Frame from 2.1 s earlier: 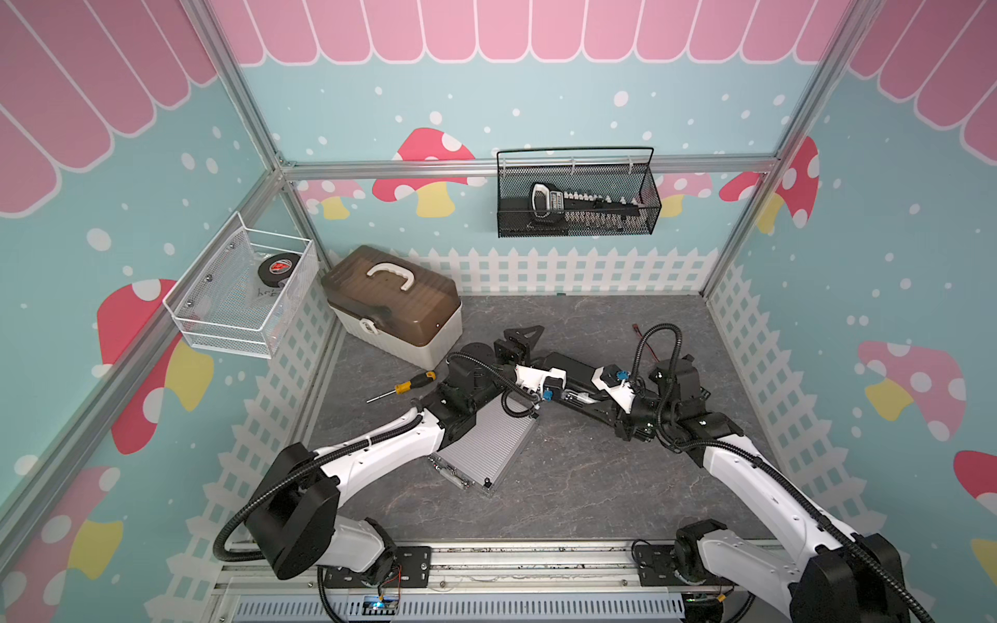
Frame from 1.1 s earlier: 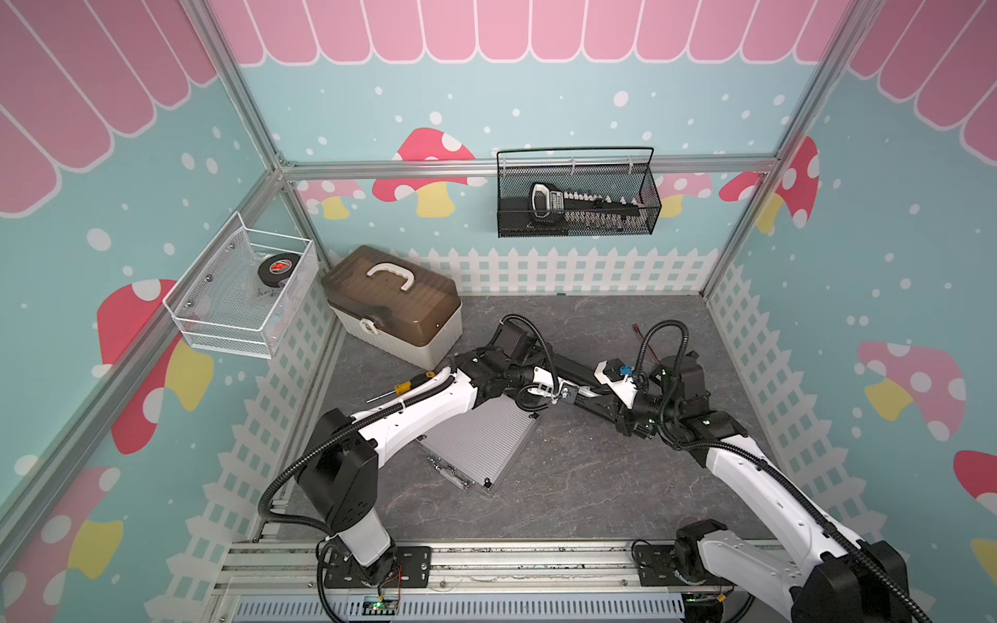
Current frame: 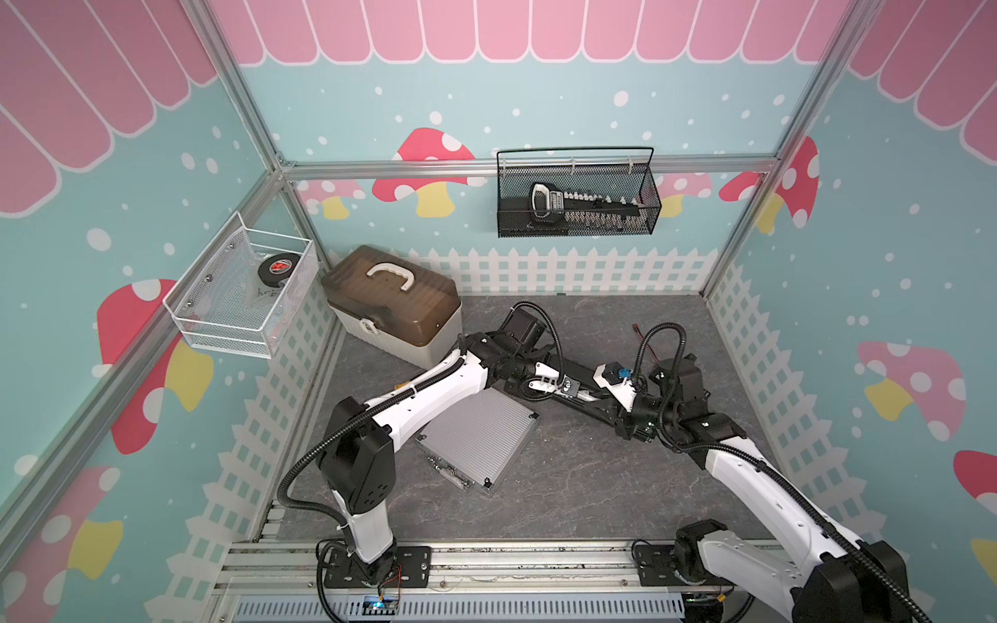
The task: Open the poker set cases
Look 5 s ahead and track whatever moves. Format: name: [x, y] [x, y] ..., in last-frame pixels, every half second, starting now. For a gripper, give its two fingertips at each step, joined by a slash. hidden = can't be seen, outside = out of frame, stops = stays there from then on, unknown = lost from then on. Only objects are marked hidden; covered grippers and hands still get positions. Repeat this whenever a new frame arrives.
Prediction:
robot's left gripper: [548, 367]/[539, 393] [546, 370]/[538, 394] [546, 371]/[538, 394] [544, 365]/[536, 387] [542, 367]/[535, 388] [549, 345]/[543, 377] [548, 343]/[540, 373] [544, 355]/[535, 384] stops

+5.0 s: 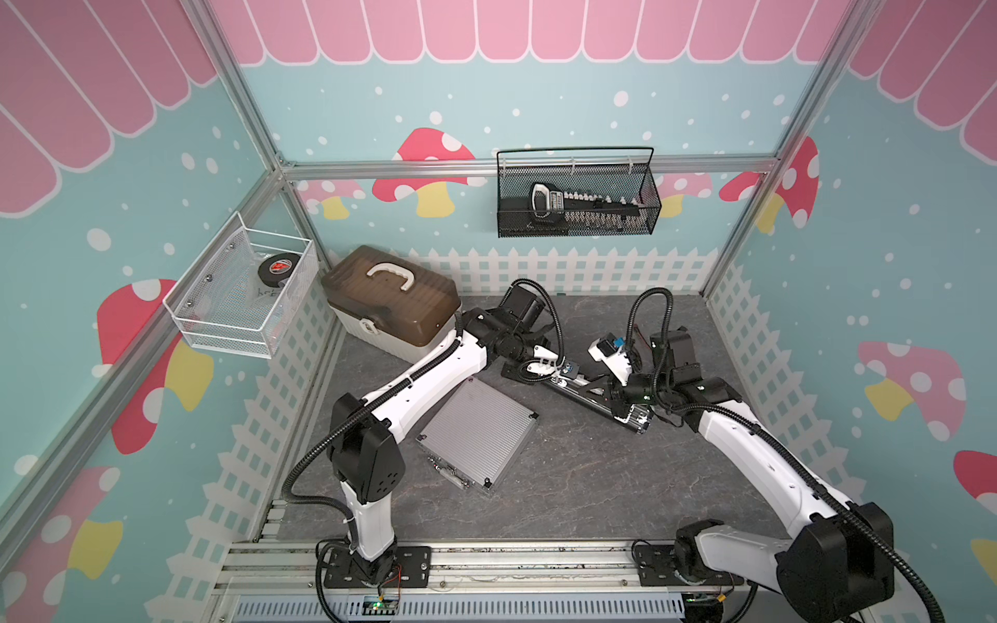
robot's left gripper: [545, 357]/[537, 379] [547, 356]/[539, 378] [549, 356]/[540, 378] [549, 355]/[541, 375] [545, 355]/[538, 375] [540, 360]/[536, 374] [540, 363]/[536, 376] [541, 370]/[537, 383] [532, 376]/[522, 409] [545, 363]/[535, 398] [537, 371]/[529, 400]

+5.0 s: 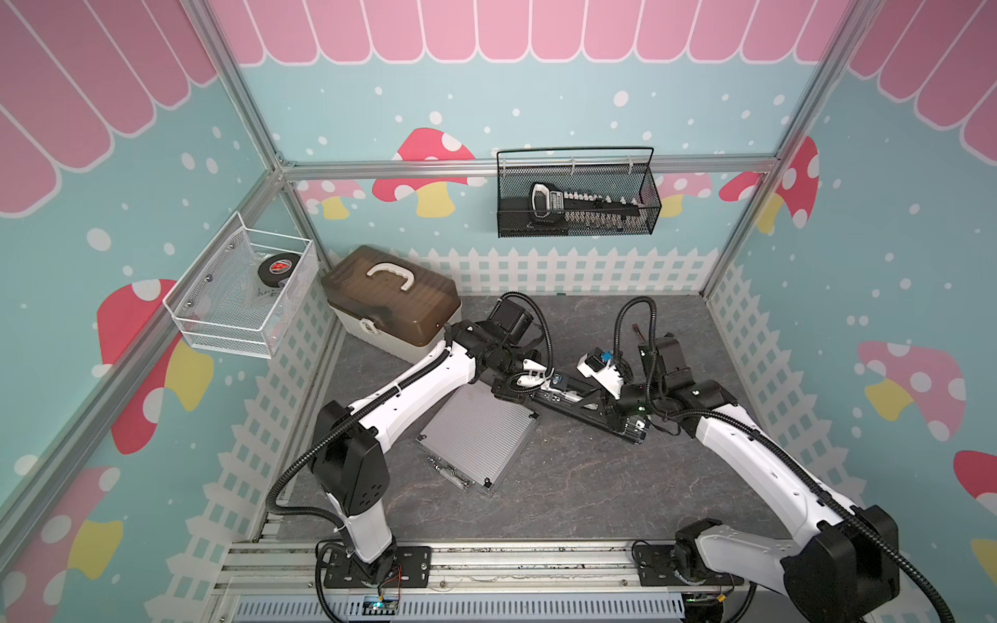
black poker case: [580, 399] [580, 399] [578, 399] [576, 399] [576, 399] [576, 400] [576, 399] [577, 394] [580, 384] [580, 377] [583, 370]
robot's left gripper: [537, 372]/[529, 400] [535, 374]/[527, 397] [534, 376]/[526, 398] [533, 379]/[526, 402] [534, 382]/[527, 404] [534, 384]/[527, 404] [535, 384]/[530, 400] [534, 350]/[534, 382] [512, 303]/[531, 324] [515, 307]/[535, 325] [517, 312]/[538, 322]
robot's right gripper: [574, 407]/[575, 404] [573, 406]/[574, 403] [572, 408]/[573, 405] [571, 412]/[572, 409] [572, 415]/[573, 412] [572, 418]/[574, 415] [572, 418]/[574, 415] [576, 419]/[578, 416] [580, 422]/[581, 418] stops

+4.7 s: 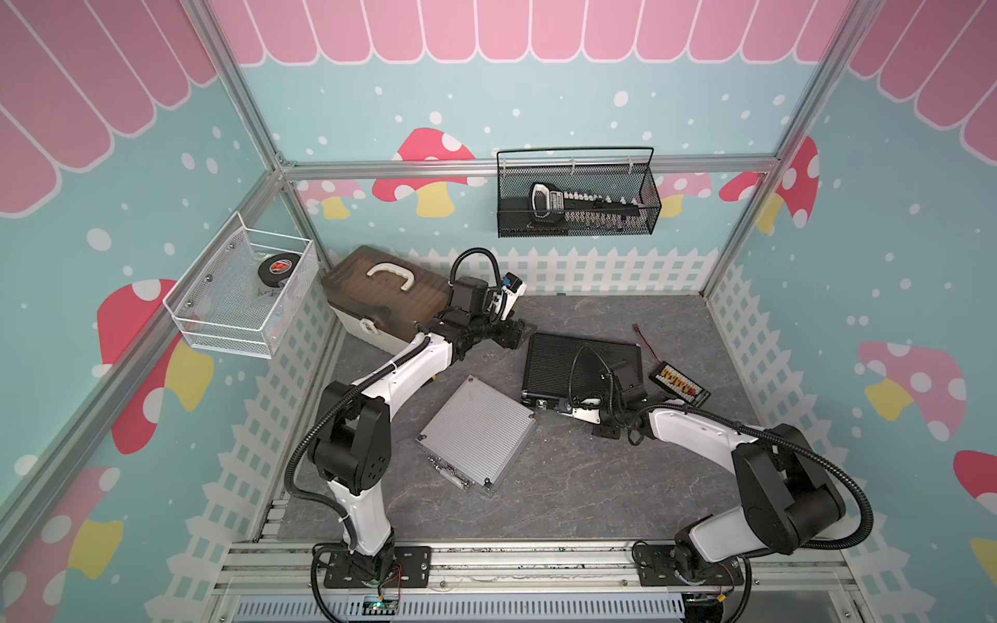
robot's left gripper: [515, 313]/[535, 327] [512, 314]/[534, 319] [524, 355]/[543, 351] [528, 369]/[546, 364] [529, 369]/[546, 364] [539, 371]/[557, 366] [527, 370]/[547, 362] [529, 370]/[548, 363] [528, 374]/[547, 367] [530, 375]/[549, 367] [533, 365]/[552, 356]
robot's right gripper: [587, 418]/[588, 414] [583, 401]/[595, 378] [632, 370]/[662, 374] [622, 390]/[648, 401] [623, 388]/[645, 398] [624, 384]/[646, 394] [627, 387]/[649, 399] [625, 388]/[646, 399] [624, 388]/[646, 400] [627, 388]/[646, 399] [635, 377]/[653, 389]

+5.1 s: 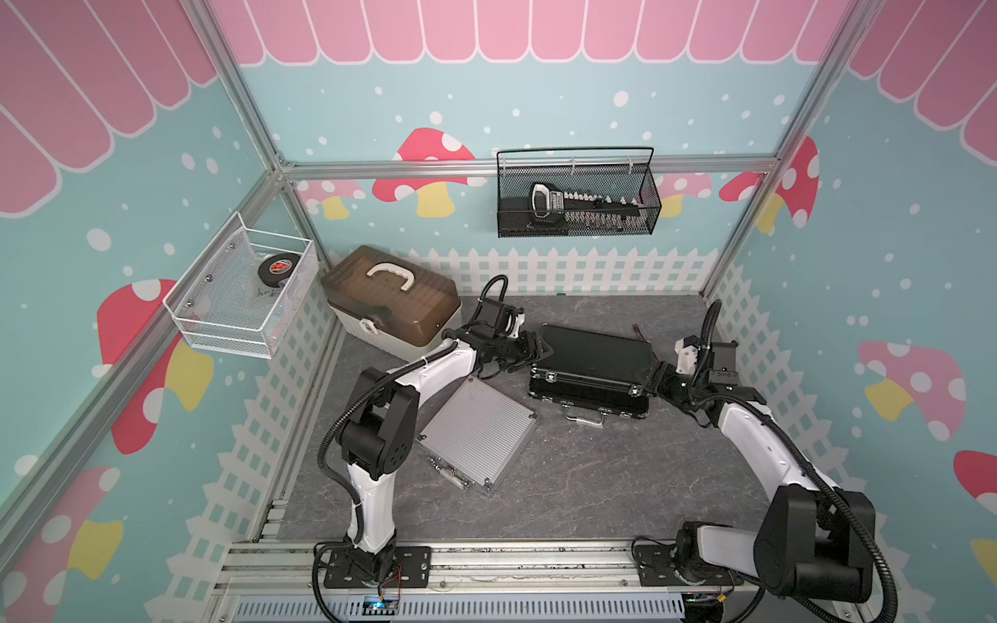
robot's left gripper: [535, 361]/[553, 352] [539, 338]/[555, 325] [543, 315]/[556, 300] [544, 309]/[556, 293] [544, 302]/[555, 285] [546, 295]/[555, 276] [545, 293]/[554, 273] [535, 283]/[542, 263] [502, 312]/[513, 294] [454, 363]/[477, 350] [429, 407]/[454, 391]
robot's right gripper: [637, 374]/[655, 386] [648, 348]/[665, 363] [656, 326]/[671, 343] [658, 317]/[671, 334] [659, 309]/[671, 328] [662, 294]/[674, 316] [662, 295]/[673, 319] [672, 294]/[686, 319] [656, 334]/[672, 348] [527, 410]/[549, 407] [516, 447]/[539, 446]

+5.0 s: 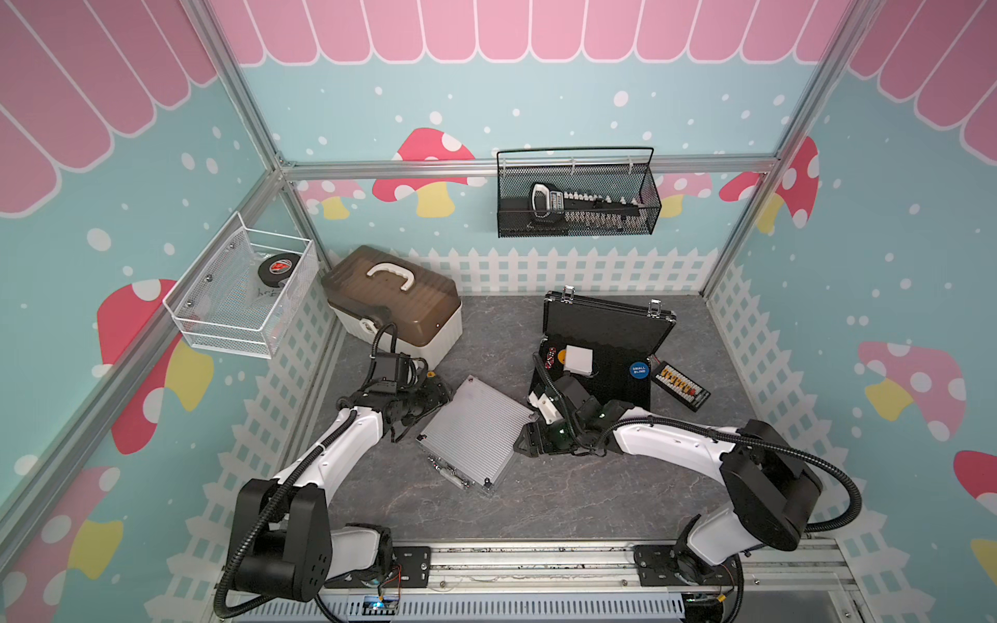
silver poker case: [477, 431] [467, 433] [458, 422] [461, 419] [463, 416] stops
robot's left gripper: [429, 407]/[454, 391] [427, 421]/[451, 405] [416, 435]/[440, 415] [424, 440]/[445, 418] [422, 442]/[443, 419] [427, 441]/[447, 419] stops
robot's right gripper: [516, 447]/[540, 446] [495, 441]/[516, 443] [475, 406]/[495, 409] [473, 393]/[497, 392] [499, 407]/[519, 400] [501, 472]/[513, 453] [490, 470]/[501, 448] [489, 466]/[500, 443] [498, 470]/[510, 446] [492, 463]/[501, 443] [491, 463]/[499, 444]

